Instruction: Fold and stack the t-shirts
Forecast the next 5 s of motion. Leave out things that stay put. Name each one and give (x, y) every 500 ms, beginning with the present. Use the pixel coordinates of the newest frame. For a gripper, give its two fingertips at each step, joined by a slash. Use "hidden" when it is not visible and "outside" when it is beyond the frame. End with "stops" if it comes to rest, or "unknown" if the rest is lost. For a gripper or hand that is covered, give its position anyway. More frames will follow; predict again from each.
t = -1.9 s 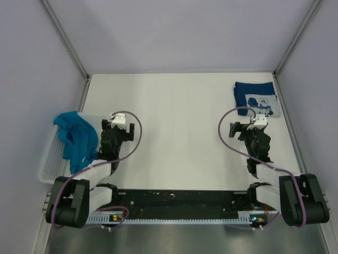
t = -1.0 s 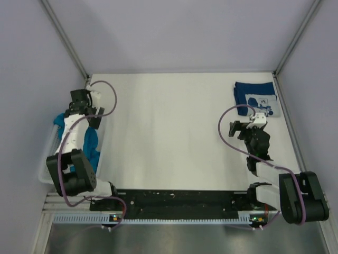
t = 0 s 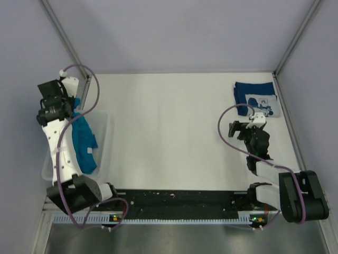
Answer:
teal t-shirt: (81, 138) (136, 103) (166, 134) (178, 147) (178, 148) (178, 151) (179, 144) (182, 136) (182, 136) (181, 136) (181, 130)
robot's left gripper: (65, 111)/(65, 111) (135, 92)/(135, 92) (166, 106)/(175, 116) (122, 99)/(135, 105) (99, 110)/(114, 114) (98, 109)/(114, 114) (98, 108)/(114, 114) (132, 129)/(141, 141) (129, 133)/(138, 142) (137, 138)/(137, 138) (131, 124)/(131, 124)
robot's right gripper: (231, 123)/(249, 123) (231, 117)/(249, 116) (207, 119)/(218, 112) (165, 169)/(168, 156) (153, 165)/(155, 157) (149, 161)/(149, 160) (183, 97)/(183, 97) (215, 99)/(224, 100) (201, 115)/(211, 113) (205, 128)/(205, 128) (219, 111)/(219, 111)

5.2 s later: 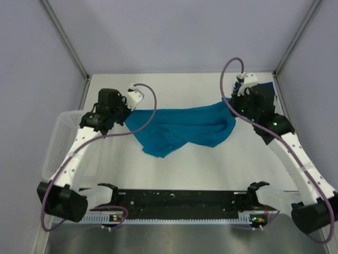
teal t-shirt: (181, 127) (216, 124) (205, 124) (194, 124) (185, 124) (185, 124) (185, 124) (190, 125) (201, 129) (194, 106) (181, 70)
robot's left gripper: (125, 113)/(125, 113) (94, 105)/(94, 105) (104, 105)/(104, 105) (132, 95)/(132, 95) (131, 89)/(139, 98) (125, 139)/(127, 152) (125, 141)/(125, 144) (123, 137)/(123, 137) (101, 106)/(101, 106) (97, 88)/(97, 88) (95, 43)/(95, 43)
robot's right gripper: (228, 103)/(229, 103) (288, 97)/(288, 97) (267, 83)/(268, 83) (212, 83)/(212, 83) (206, 83)/(220, 80) (214, 139)/(227, 139) (217, 169)/(230, 170) (225, 151)/(225, 151) (271, 110)/(271, 110) (264, 75)/(264, 75) (259, 18)/(259, 18)

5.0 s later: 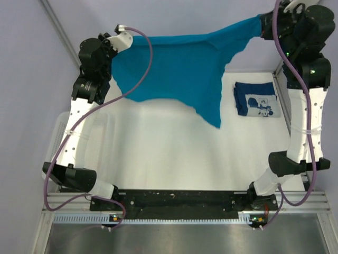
teal t-shirt: (180, 68) (168, 80) (154, 93) (153, 94) (153, 94) (156, 99) (169, 118) (172, 128) (172, 132) (174, 135) (174, 136)
robot's left gripper: (94, 41)/(94, 41) (103, 71)/(103, 71) (112, 103)/(112, 103) (109, 104)/(109, 104) (109, 105)/(109, 105) (109, 104)/(109, 104) (112, 107)/(112, 107) (114, 116)/(114, 116) (116, 115)/(116, 115) (117, 116)/(117, 116) (117, 118)/(117, 118)
robot's right gripper: (263, 14)/(263, 14) (259, 69)/(260, 69) (204, 110)/(216, 106) (170, 123)/(175, 110) (175, 122)/(176, 111) (183, 122)/(183, 121) (211, 155)/(211, 155) (203, 167)/(203, 166) (179, 164)/(179, 164) (186, 188)/(187, 168) (179, 190)/(180, 173)

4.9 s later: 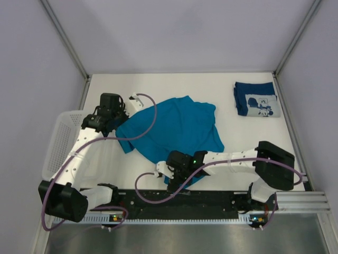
teal t-shirt: (174, 136) (174, 136) (173, 123) (202, 123) (187, 111) (193, 46) (188, 98) (185, 136) (183, 140) (181, 142) (181, 142)
robot's left gripper: (117, 118)/(117, 118) (116, 118)/(116, 118) (117, 110)/(117, 110) (103, 104)/(103, 104) (117, 70)/(117, 70) (108, 34)/(108, 34) (121, 122)/(121, 122) (116, 153)/(116, 153) (114, 162)/(115, 165) (124, 129)/(126, 134) (131, 103)/(134, 106)
robot's right gripper: (181, 192)/(181, 173) (183, 178)/(183, 177) (214, 125)/(214, 124) (268, 97)/(268, 97) (240, 48)/(240, 48) (274, 16)/(275, 16) (217, 146)/(217, 146) (220, 172)/(220, 172) (223, 186)/(222, 177) (218, 121)/(230, 110) (217, 94)/(228, 91)

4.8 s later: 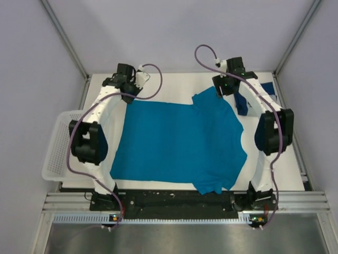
teal t-shirt: (181, 142) (181, 142) (180, 133) (179, 127) (179, 126) (179, 126) (179, 126) (180, 126) (180, 119) (181, 113) (181, 112)
robot's left gripper: (129, 99)/(132, 102) (133, 112)/(135, 113) (129, 106)/(130, 107) (126, 100)/(132, 105) (121, 115)/(126, 121) (118, 158)/(119, 162) (117, 157)/(117, 157) (117, 155)/(117, 155) (117, 135)/(117, 135) (119, 127)/(119, 127) (119, 128)/(119, 128)
robot's right gripper: (218, 96)/(229, 92) (215, 98)/(222, 95) (219, 90)/(219, 90) (214, 80)/(225, 80) (213, 90)/(229, 77) (218, 172)/(221, 158) (222, 181)/(222, 169) (221, 172)/(221, 171) (225, 132)/(225, 132) (225, 110)/(225, 109) (223, 107)/(223, 106)

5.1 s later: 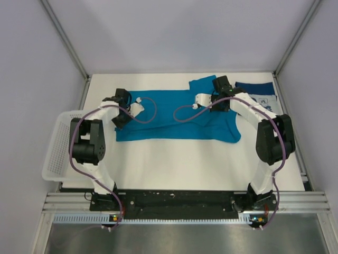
robot's left gripper: (119, 127)/(120, 128) (121, 113)/(121, 114) (138, 137)/(138, 137) (137, 130)/(137, 130) (132, 117)/(132, 117) (127, 121)/(128, 122) (123, 137)/(124, 138) (121, 136)/(121, 136) stops
robot's right gripper: (223, 107)/(223, 106) (224, 108)/(224, 108) (223, 108)/(223, 108) (223, 108)/(223, 108) (223, 107)/(223, 107) (220, 101)/(220, 101) (219, 100)/(219, 99) (218, 93)/(218, 93) (218, 95)/(226, 85) (226, 130)/(234, 130) (236, 135)/(236, 136)

